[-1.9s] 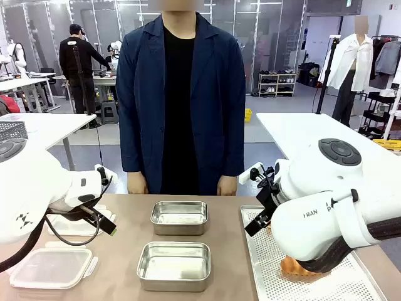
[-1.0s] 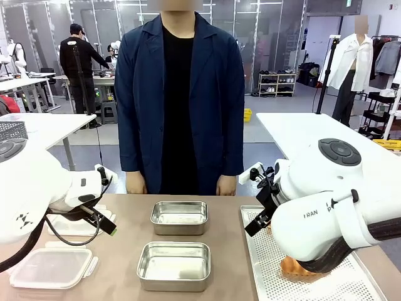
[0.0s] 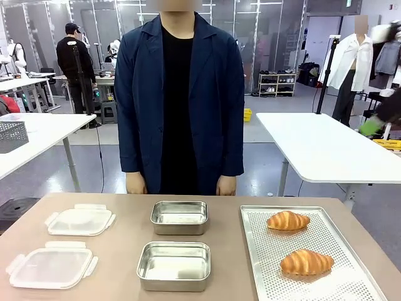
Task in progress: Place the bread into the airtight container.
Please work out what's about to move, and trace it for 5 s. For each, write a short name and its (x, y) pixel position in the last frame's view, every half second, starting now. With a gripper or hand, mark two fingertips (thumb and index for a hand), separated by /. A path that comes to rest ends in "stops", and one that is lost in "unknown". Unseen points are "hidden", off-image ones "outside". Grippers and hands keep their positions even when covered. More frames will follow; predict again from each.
golden croissant: (306, 262) (306, 262) (306, 262) (306, 262) (306, 262) (306, 262) (306, 262) (306, 262) (306, 261) (304, 255) (302, 249)
robot's right gripper: (393, 122)/(369, 131) outside outside outside (358, 154)/(387, 187) (315, 204)/(335, 234) (303, 219)/(318, 246) (304, 236)/(316, 262) (300, 244)/(310, 270) (303, 257)/(311, 277) (304, 257)/(309, 273)

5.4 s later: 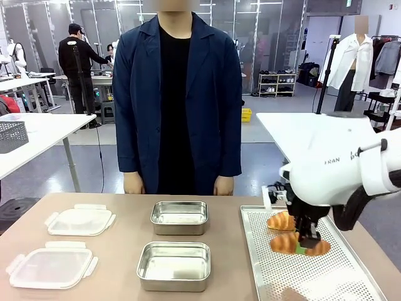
golden croissant: (300, 244) (256, 230) (208, 235) (178, 250) (172, 258) (173, 268) stops
hand on the left: (143, 193)/(139, 199) (143, 193)/(139, 199) (144, 194)/(139, 199) (145, 194)/(140, 199) (145, 194)/(140, 199) (146, 194)/(141, 199) (146, 194)/(141, 199) (147, 194)/(142, 199) (148, 192)/(143, 198) (118, 187)/(113, 195) (69, 212)/(61, 221)
hand on the right: (214, 194)/(219, 201) (214, 194)/(219, 201) outside outside outside outside outside outside outside outside (125, 202)/(124, 217)
robot's right gripper: (298, 242)/(300, 253) (254, 221)/(254, 232) (203, 231)/(201, 242) (179, 243)/(176, 255) (176, 243)/(167, 270) (175, 236)/(165, 263) (176, 239)/(166, 266) (176, 239)/(166, 266) (193, 215)/(183, 240) (280, 156)/(260, 175) (364, 125)/(330, 134)

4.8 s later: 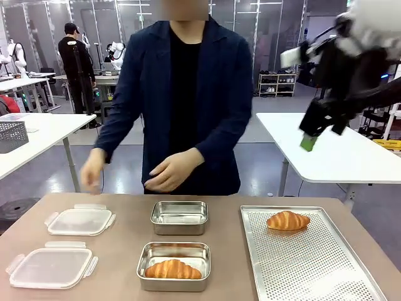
clear plastic lid: (53, 267) (53, 267) (101, 208) (129, 228) (157, 249) (174, 261) stops
hand on the left: (100, 184)/(95, 193) (22, 255)/(11, 263) (61, 196)/(65, 211) (104, 212)/(110, 236) (146, 228)/(155, 261) (173, 236)/(149, 275) (135, 246)/(108, 279) (128, 184)/(120, 191) (136, 184)/(131, 189) (141, 184)/(135, 189) (151, 186)/(146, 190)
hand on the right: (150, 174)/(145, 185) (86, 245)/(91, 264) (142, 195)/(138, 208) (160, 211)/(149, 231) (178, 228)/(160, 254) (185, 233)/(190, 272) (217, 254)/(234, 292) (256, 176)/(261, 181) (234, 172)/(236, 175) (242, 179)/(245, 183) (243, 187)/(247, 191)
robot's right gripper: (333, 135)/(304, 149) outside/(391, 104) outside outside (382, 151)/(382, 172) outside outside outside outside outside (365, 161)/(377, 188)

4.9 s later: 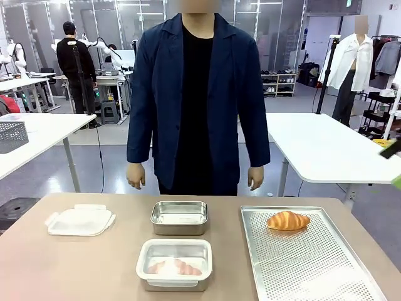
golden croissant: (288, 221) (288, 221) (288, 221) (288, 221) (288, 221) (288, 221) (288, 221) (288, 220) (289, 219) (288, 211) (251, 191)
hand on the left: (144, 184)/(139, 189) (180, 191)/(174, 196) (159, 187)/(155, 193) (172, 191)/(167, 195) (170, 189)/(165, 195) (175, 189)/(171, 194) (179, 190)/(174, 195) (171, 191)/(166, 196) (160, 191)/(156, 195) (154, 191)/(149, 195) (157, 191)/(152, 196)
hand on the right: (249, 185)/(252, 189) (222, 194)/(227, 199) (244, 188)/(246, 193) (230, 193)/(235, 196) (237, 191)/(241, 196) (243, 191)/(246, 196) (245, 192)/(249, 197) (240, 192)/(244, 197) (228, 193)/(232, 197) (220, 193)/(224, 198) (225, 192)/(229, 196)
robot's right gripper: (380, 159)/(392, 185) (336, 179)/(348, 204) (334, 187)/(345, 212) (330, 189)/(340, 213) (295, 197)/(301, 218) (290, 199)/(296, 218) (286, 206)/(291, 224) (283, 211)/(288, 229) (284, 220)/(287, 229) (284, 213)/(287, 220) (248, 192)/(249, 200)

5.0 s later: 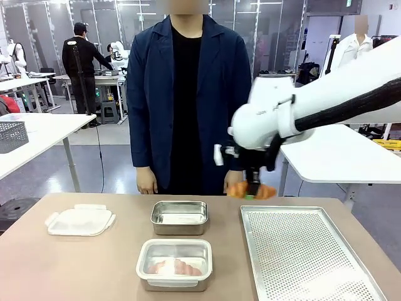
golden croissant: (251, 191) (197, 194) (181, 201) (180, 204) (180, 216) stops
clear plastic lid: (80, 221) (80, 221) (80, 221) (80, 221) (80, 221) (80, 221) (80, 221) (80, 221) (80, 221) (80, 221) (95, 214)
hand on the left: (157, 191)/(152, 196) (159, 191)/(154, 196) (157, 189)/(152, 195) (157, 189)/(153, 195) (156, 190)/(152, 195) (155, 190)/(151, 195) (154, 190)/(149, 195) (152, 191)/(148, 195) (150, 190)/(146, 195) (136, 187)/(133, 192) (120, 181)/(121, 188)
hand on the right: (225, 192)/(229, 196) (225, 192)/(229, 196) (224, 192)/(227, 196) (223, 192)/(227, 196) (223, 192)/(227, 196) (222, 193)/(226, 198) (221, 194)/(225, 198) (219, 194)/(223, 199) (217, 194)/(221, 199) (197, 190)/(199, 195) (174, 182)/(173, 189)
robot's right gripper: (248, 192)/(249, 200) (197, 194)/(195, 202) (181, 200)/(178, 210) (182, 199)/(178, 212) (185, 193)/(179, 210) (184, 195)/(179, 211) (184, 195)/(179, 211) (184, 195)/(179, 211) (185, 192)/(180, 208) (216, 177)/(208, 192) (294, 160)/(278, 172)

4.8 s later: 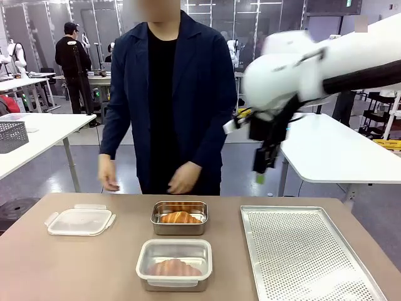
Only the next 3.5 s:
clear plastic lid: (80, 221) (117, 203) (153, 185) (175, 198) (179, 212) stops
hand on the left: (115, 183)/(117, 189) (127, 179)/(127, 187) (138, 174)/(137, 184) (148, 194)/(143, 203) (164, 202)/(166, 218) (173, 199)/(166, 224) (163, 206)/(155, 230) (157, 196)/(155, 208)
hand on the right: (170, 184)/(169, 191) (180, 179)/(180, 186) (190, 173)/(191, 181) (201, 195)/(205, 202) (196, 203)/(190, 216) (188, 204)/(185, 223) (191, 216)/(192, 231) (230, 196)/(232, 203)
robot's right gripper: (266, 170)/(255, 184) (338, 125)/(318, 136) (387, 89)/(367, 102) (387, 94)/(368, 107) stops

